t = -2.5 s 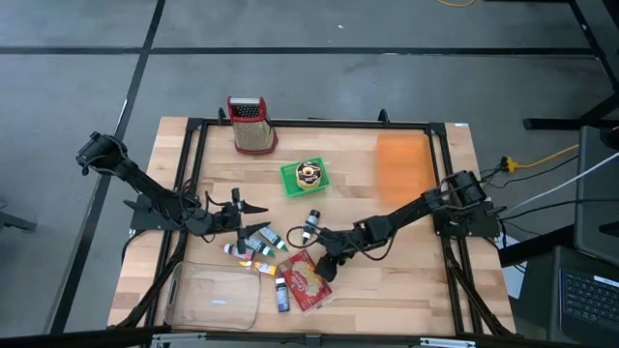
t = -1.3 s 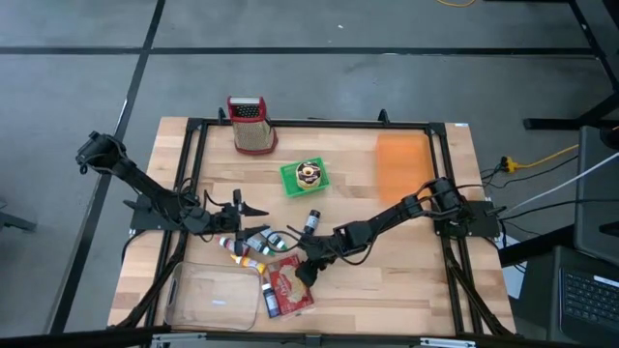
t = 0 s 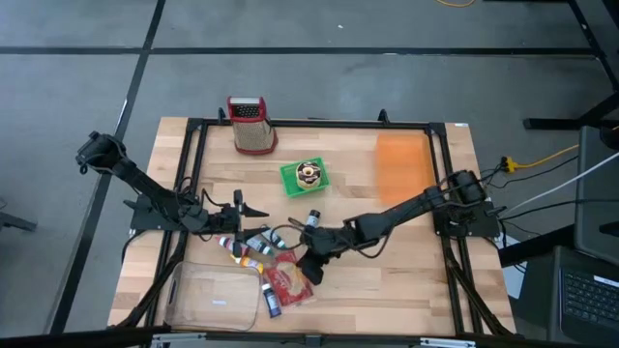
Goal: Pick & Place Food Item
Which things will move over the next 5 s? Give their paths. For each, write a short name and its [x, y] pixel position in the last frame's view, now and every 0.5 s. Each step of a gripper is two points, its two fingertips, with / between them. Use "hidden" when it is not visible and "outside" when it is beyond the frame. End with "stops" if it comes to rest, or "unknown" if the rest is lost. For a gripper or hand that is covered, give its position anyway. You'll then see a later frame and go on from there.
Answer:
red food packet: [288, 280] [310, 245] [345, 202] [391, 171] [400, 170] [404, 171] [400, 175] stops
robot's left gripper: [270, 216]/[270, 228] [270, 216]/[270, 228] [270, 216]/[270, 228] [270, 216]/[270, 228] [270, 218]/[270, 230] [270, 218]/[270, 230] [270, 218]/[270, 230] [270, 218]/[270, 230] [270, 222]/[270, 234] [267, 221]/[266, 232] [262, 224]/[258, 235]
robot's right gripper: [298, 262]/[298, 262] [314, 239]/[314, 239] [359, 194]/[359, 194] [406, 165]/[406, 165] [423, 161]/[423, 161] [417, 168]/[417, 168] [411, 167]/[411, 167] [405, 165]/[415, 163] [373, 146]/[378, 141] [355, 170]/[359, 162] [329, 189]/[332, 179]

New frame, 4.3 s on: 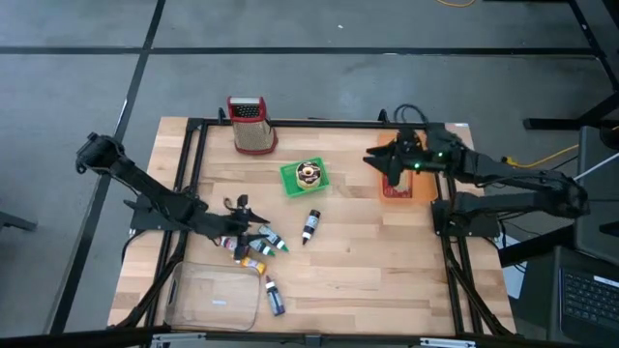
green-capped bottle: [274, 239] [274, 239] [274, 239] [274, 239] [271, 241] [265, 246] [259, 251] [247, 264] [236, 282] [240, 296] [238, 299]
robot's left gripper: [270, 223]/[270, 235] [262, 221]/[259, 232] [265, 227]/[260, 236] [269, 224]/[264, 233] [269, 228]/[263, 237] [270, 224]/[267, 230] [251, 231]/[247, 237] [234, 258]/[231, 265] [222, 280]/[220, 288] [231, 299]/[230, 307] [224, 294]/[224, 305]
robot's right gripper: [363, 160]/[366, 152] [337, 183]/[341, 173] [326, 192]/[329, 181] [327, 199]/[328, 188] [327, 198]/[329, 187] [327, 197]/[329, 185] [327, 196]/[329, 185] [327, 196]/[329, 185] [326, 189]/[328, 177] stops

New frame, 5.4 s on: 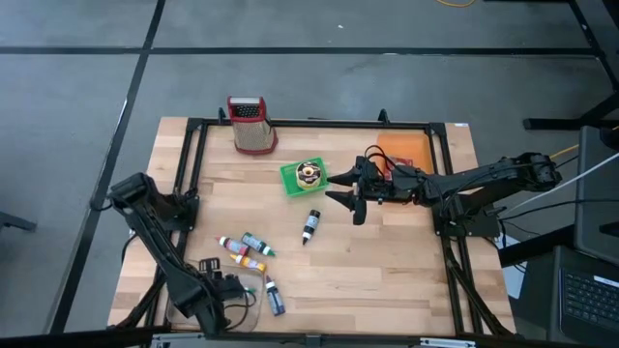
green-capped bottle: [257, 244] [257, 244] hidden hidden [257, 244] hidden hidden hidden [235, 260] hidden hidden
robot's left gripper: [219, 287]/[220, 302] [239, 253]/[238, 269] [254, 227]/[250, 239] [265, 232]/[258, 244] [271, 235]/[265, 247] [265, 241]/[259, 253] [265, 233]/[262, 241] [258, 231]/[257, 241] [236, 274]/[235, 284] [230, 284]/[229, 296] [232, 275]/[231, 291]

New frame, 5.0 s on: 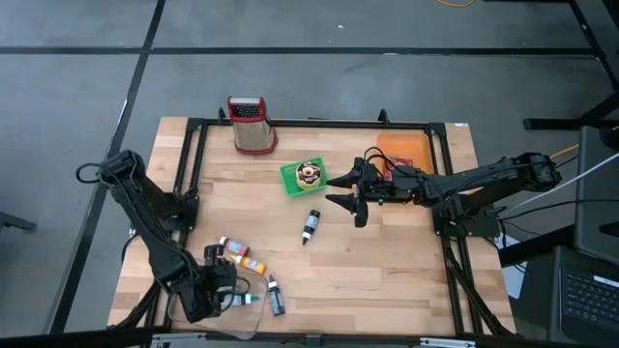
red bottle: [233, 246] [233, 246] [233, 246] hidden hidden hidden hidden hidden [236, 243] [241, 229] [240, 227]
robot's left gripper: [232, 275]/[231, 291] [240, 245]/[241, 260] [233, 224]/[232, 238] [234, 232]/[230, 246] [231, 238]/[227, 251] [231, 237]/[228, 250] [236, 235]/[233, 247] [236, 237]/[233, 249] [239, 230]/[236, 242] [248, 221]/[246, 231] [249, 221]/[249, 227]

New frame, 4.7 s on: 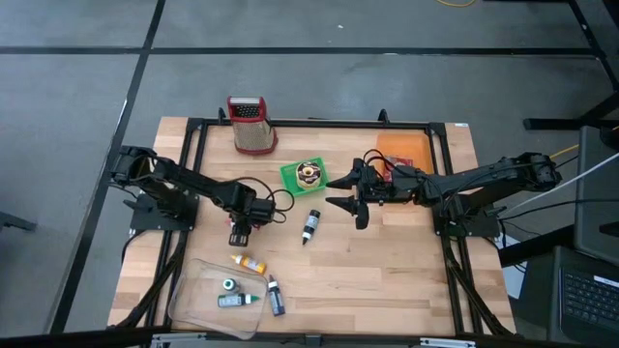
red bottle: [243, 223] [236, 233] [223, 247] [218, 267] [213, 287] [212, 293] stops
yellow bottle: [250, 264] [250, 264] [250, 264] [250, 264] [250, 264] [250, 264] [250, 264] [252, 259] [255, 250] [258, 237] [249, 249]
robot's left gripper: [248, 221]/[247, 229] [250, 219]/[250, 225] [227, 246]/[226, 252] [215, 269]/[215, 275] [211, 270]/[212, 283] [231, 246]/[231, 260] [242, 245]/[240, 259] [246, 255]/[244, 268] [252, 245]/[250, 258] [252, 233]/[252, 241] [246, 241]/[245, 250]

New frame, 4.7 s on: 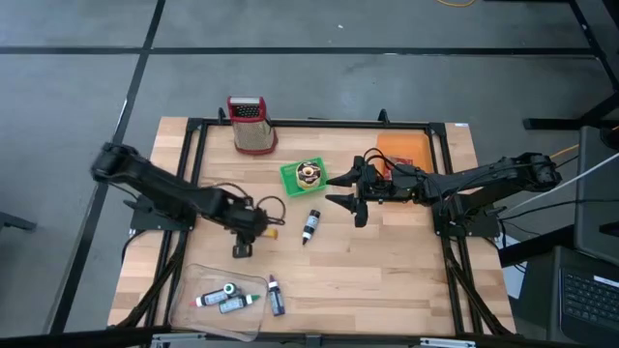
yellow bottle: [260, 231] [241, 261] [222, 291] [215, 301] [216, 315] stops
robot's left gripper: [255, 231]/[255, 239] [228, 257]/[226, 266] [212, 291]/[210, 301] [210, 299]/[209, 310] [220, 289]/[219, 304] [253, 240]/[255, 254] [281, 213]/[286, 226] [293, 214]/[299, 226] [303, 215]/[308, 226] [302, 217]/[308, 228] [302, 221]/[307, 232]
robot's right gripper: [326, 195]/[327, 182] [326, 195]/[327, 182] [326, 195]/[327, 182] [326, 195]/[327, 182] [326, 195]/[327, 182] [326, 195]/[327, 182] [326, 188]/[328, 175] [351, 190]/[355, 176] [387, 219]/[386, 201] [404, 218]/[402, 201] [427, 211]/[426, 193]

